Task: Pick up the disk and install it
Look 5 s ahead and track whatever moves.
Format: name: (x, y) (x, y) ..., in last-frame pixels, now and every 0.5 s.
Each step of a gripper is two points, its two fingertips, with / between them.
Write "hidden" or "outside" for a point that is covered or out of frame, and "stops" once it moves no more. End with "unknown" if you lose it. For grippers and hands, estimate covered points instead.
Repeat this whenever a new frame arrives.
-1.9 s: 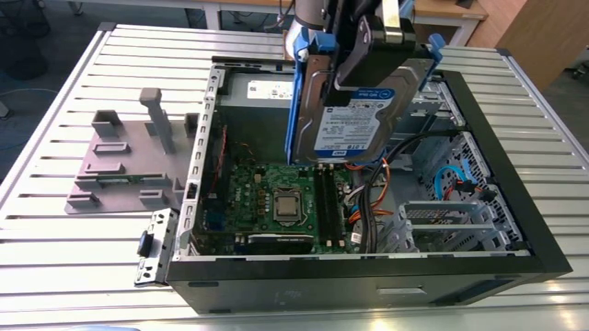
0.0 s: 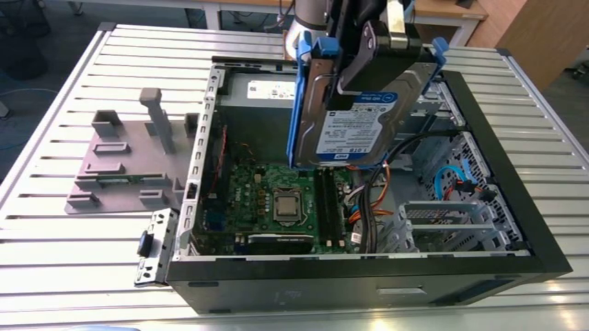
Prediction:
hard disk in blue caddy: (357, 107) (358, 108) (359, 109) (360, 110) (361, 111) (362, 112) (363, 112) (364, 113) (366, 114) (371, 116) (378, 118)
gripper: (330, 83)/(335, 104) (331, 84)/(336, 105) (332, 85)/(337, 106) (332, 85)/(337, 107) (333, 86)/(338, 108) (334, 87)/(339, 109) (334, 88)/(339, 109) (335, 88)/(340, 110) (337, 90)/(342, 112) (343, 92)/(348, 114) (351, 94)/(357, 116)

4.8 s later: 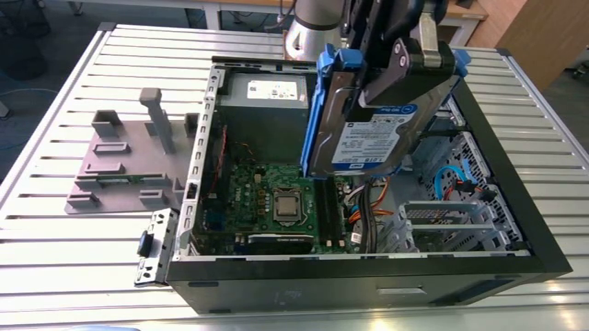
hard disk in blue caddy: (375, 117) (382, 119) (388, 122) (391, 124) (394, 127) (397, 130) (399, 132) (401, 134) (402, 136) (404, 138) (405, 141)
gripper: (348, 93)/(354, 115) (356, 95)/(362, 117) (362, 98)/(368, 121) (365, 101)/(372, 124) (368, 104)/(375, 127) (370, 107)/(377, 130) (372, 109)/(379, 133) (373, 111)/(381, 135) (375, 114)/(382, 138) (376, 116)/(384, 140) (377, 118)/(385, 143)

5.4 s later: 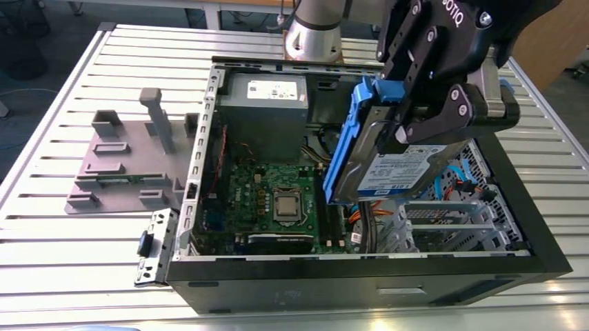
hard disk in blue caddy: (407, 143) (409, 145) (411, 147) (412, 149) (415, 153) (424, 157) (435, 159) (439, 161) (451, 163) (472, 166) (484, 168)
gripper: (378, 120)/(386, 145) (380, 122)/(388, 147) (381, 125)/(389, 150) (383, 127)/(391, 153) (385, 131)/(394, 157) (393, 136)/(402, 162) (406, 138)/(415, 165) (409, 140)/(418, 166) (429, 143)/(438, 169) (446, 145)/(456, 171) (463, 148)/(473, 173)

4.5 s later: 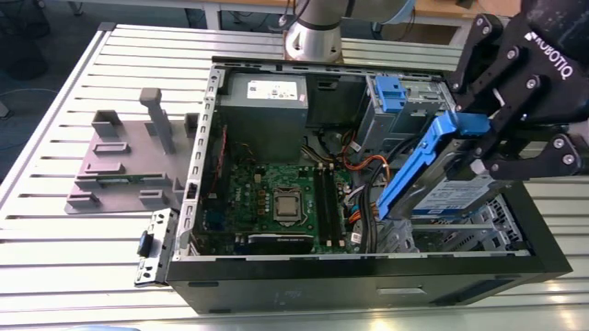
hard disk in blue caddy: (472, 166) (484, 168) (495, 170) (499, 169) (501, 169) (502, 168) (503, 169) (504, 171) (504, 172) (500, 172) (495, 173)
gripper: (446, 145)/(456, 171) (463, 148)/(473, 173) (471, 148)/(482, 173) (475, 148)/(487, 173) (478, 148)/(489, 173) (478, 148)/(489, 172) (480, 149)/(491, 172) (481, 150)/(492, 173) (481, 151)/(491, 175) (478, 152)/(489, 175) (470, 152)/(480, 176)

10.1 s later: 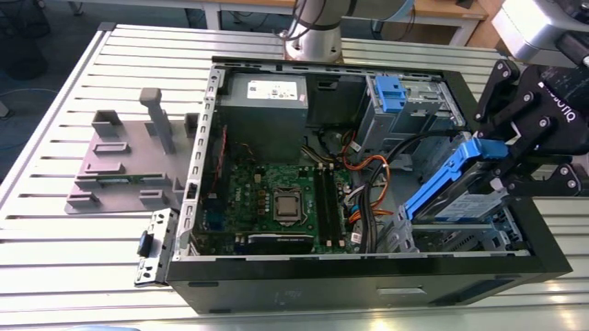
hard disk in blue caddy: (489, 182) (488, 183) (487, 183) (486, 184) (485, 185) (484, 186) (483, 186) (482, 187) stops
gripper: (468, 163)/(477, 186) (467, 164)/(476, 187) (466, 165)/(475, 187) (465, 166)/(474, 188) (465, 166)/(473, 189) (464, 167)/(473, 190) (463, 168)/(472, 191) (462, 169)/(471, 191) stops

